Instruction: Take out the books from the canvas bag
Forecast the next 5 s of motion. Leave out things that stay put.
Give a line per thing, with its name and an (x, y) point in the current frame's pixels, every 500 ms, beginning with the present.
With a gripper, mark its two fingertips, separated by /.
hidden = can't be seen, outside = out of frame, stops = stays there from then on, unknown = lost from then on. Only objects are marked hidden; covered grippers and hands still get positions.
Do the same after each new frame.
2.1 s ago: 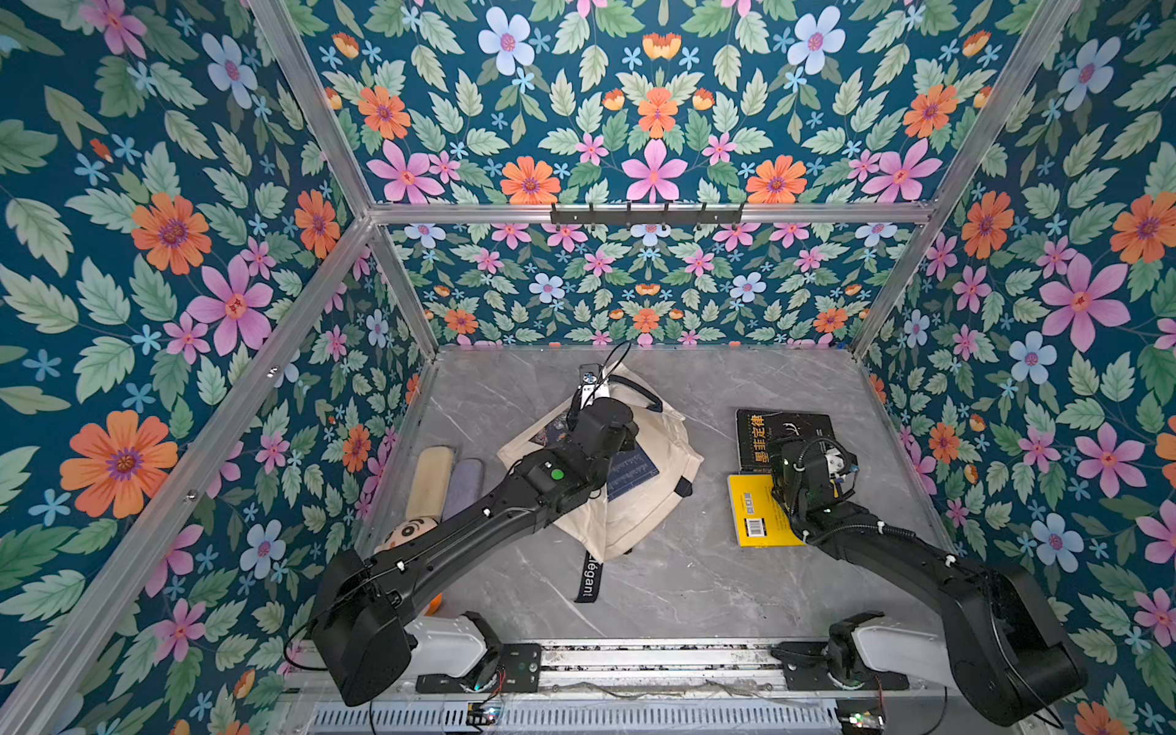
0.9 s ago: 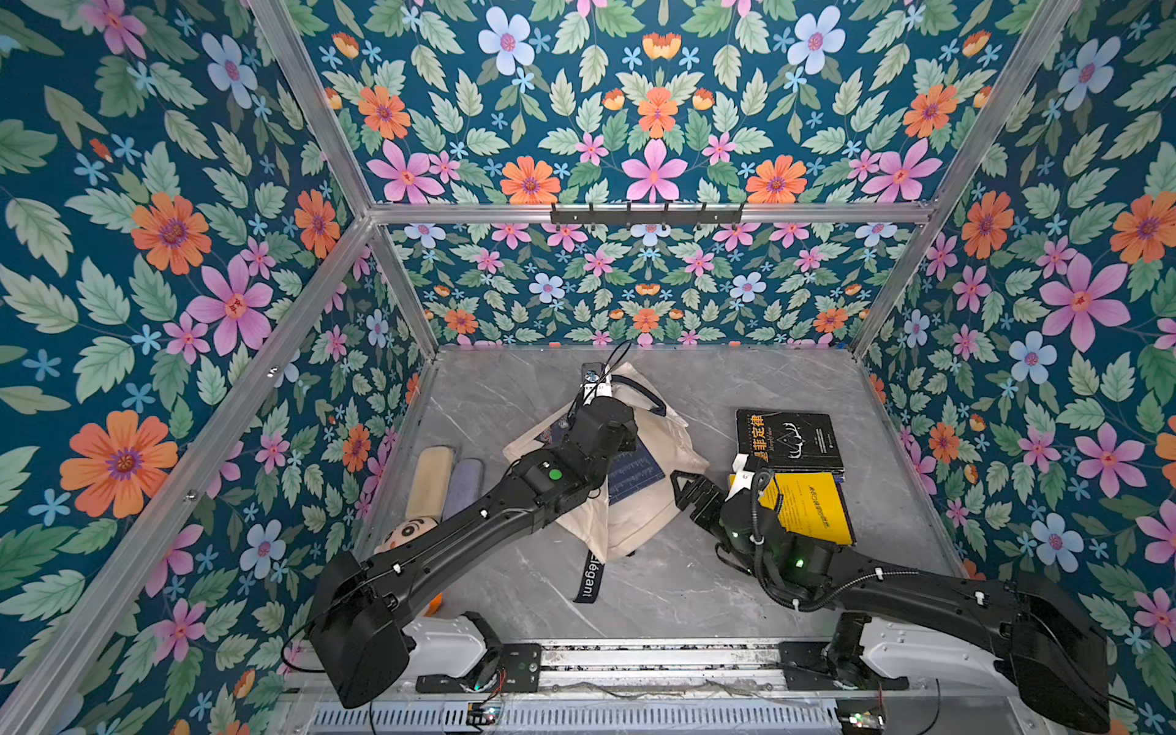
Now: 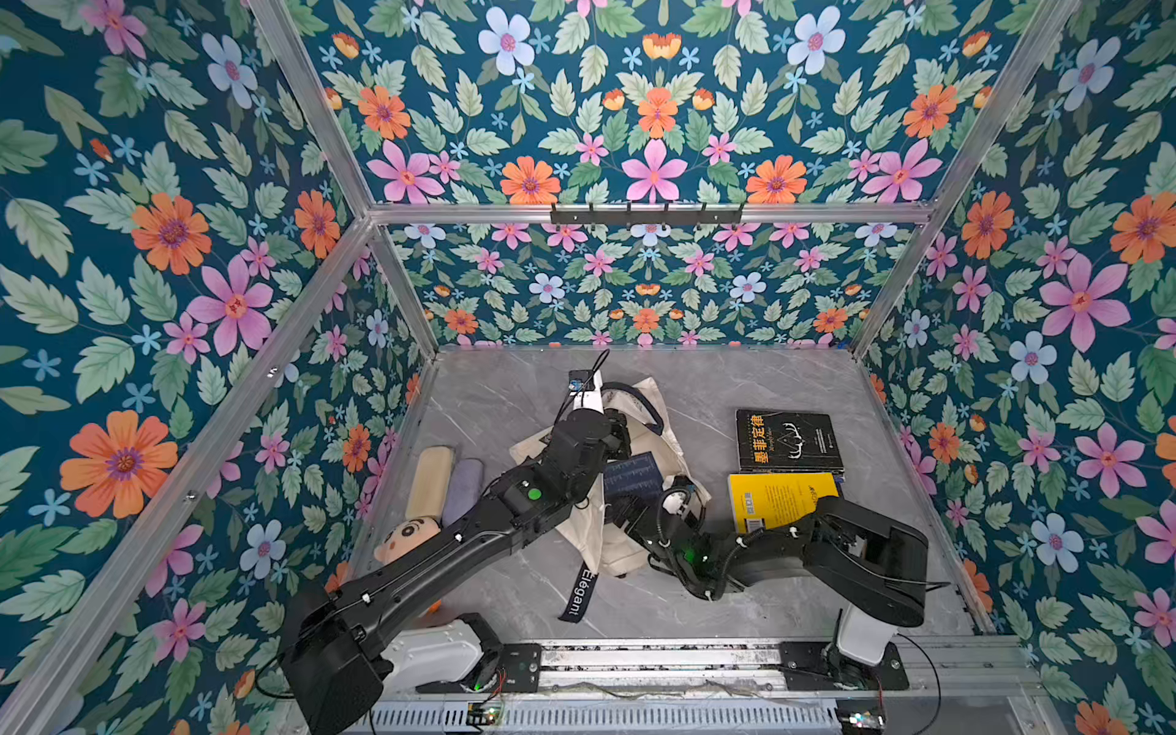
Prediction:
dark blue book: (616, 476) (616, 470) (616, 461) (616, 456) (612, 451) (614, 453) (632, 463) (689, 458) (775, 433) (805, 437) (810, 437)
right gripper: (616, 500)/(621, 516) (606, 491)/(613, 506) (606, 478)/(614, 492) (608, 471)/(612, 486) (608, 467)/(612, 479) (612, 468)/(614, 476) (636, 473)/(638, 481) (696, 468)/(696, 475) (776, 444)/(775, 451) (803, 445)/(799, 452) (805, 445)/(801, 452)

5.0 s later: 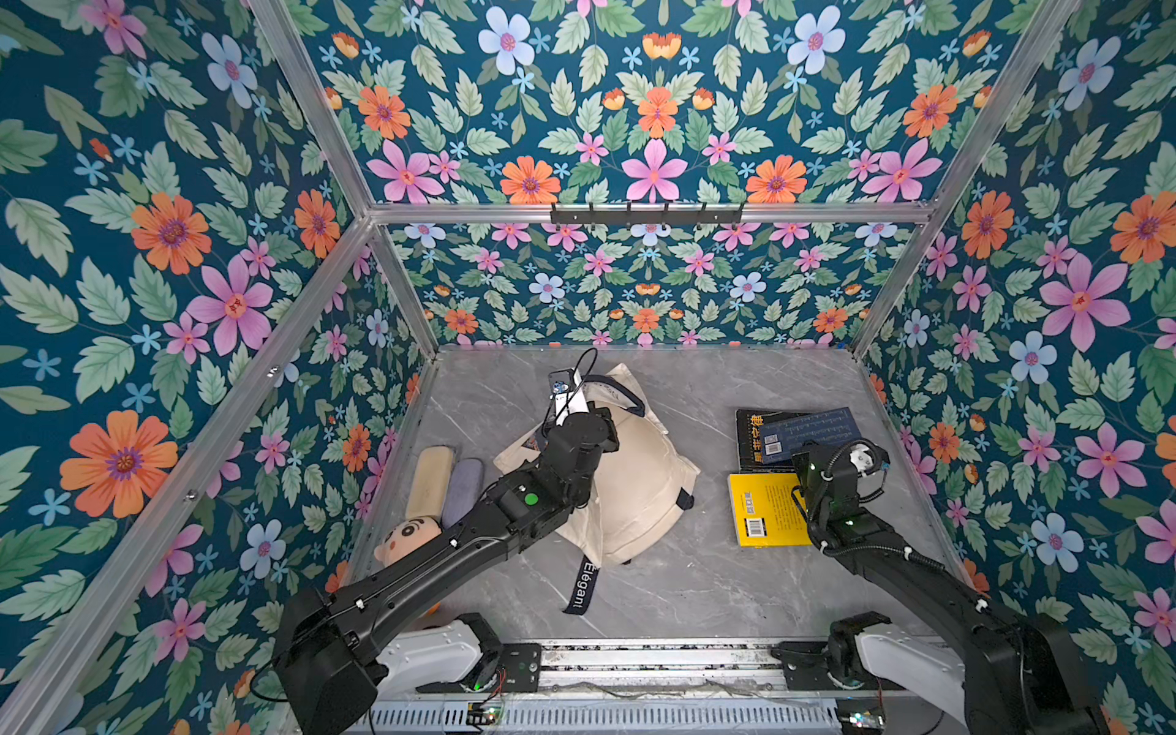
cream canvas bag: (606, 465) (608, 467) (608, 467) (608, 467) (608, 467) (608, 459) (606, 463) (603, 461) (597, 459) (608, 454) (621, 445)
left gripper: (603, 423)/(610, 426) (605, 424)/(612, 428) (605, 424)/(613, 428) (606, 424)/(614, 428) (606, 423)/(614, 427) (606, 415)/(614, 419) (601, 415)/(608, 419) (601, 409)/(608, 413) (601, 408)/(608, 412) (597, 408)/(604, 412) (573, 400)/(590, 401)
right gripper: (805, 445)/(801, 452) (792, 448)/(788, 456) (792, 445)/(789, 457) (792, 442)/(790, 457) (791, 434)/(792, 455) (723, 486)/(730, 508) (674, 514)/(685, 540) (656, 507)/(667, 533) (649, 503)/(658, 524) (658, 496)/(664, 507) (664, 478)/(669, 485)

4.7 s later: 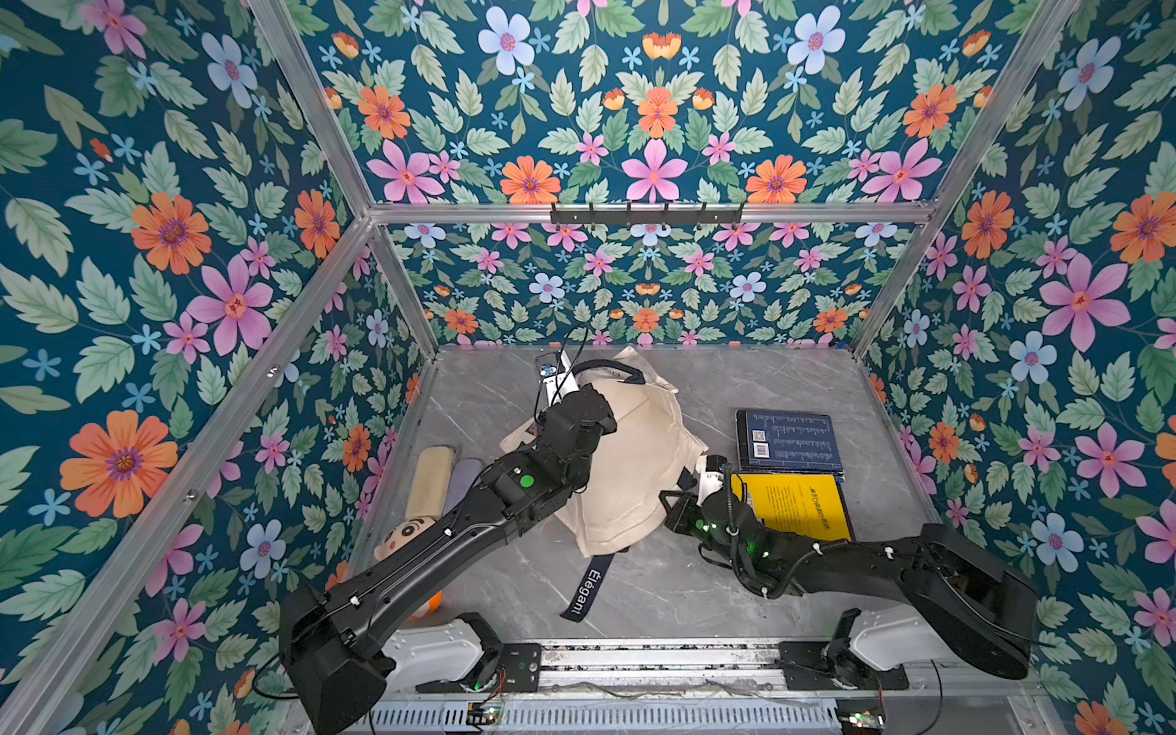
cream canvas bag: (612, 452) (627, 441) (642, 429) (650, 423) stops
left gripper: (595, 408)/(603, 412) (558, 394)/(582, 395) (520, 381)/(562, 378) (502, 379)/(549, 373) (513, 395)/(557, 390) (526, 417)/(568, 412) (513, 443)/(559, 439) (498, 443)/(543, 440) (483, 444)/(527, 440) (469, 445)/(511, 441) (470, 443)/(513, 439)
right gripper: (661, 492)/(667, 500) (665, 468)/(671, 476) (669, 443)/(674, 452) (661, 428)/(673, 445) (676, 421)/(698, 456) (739, 434)/(746, 472) (788, 452)/(788, 480) stops

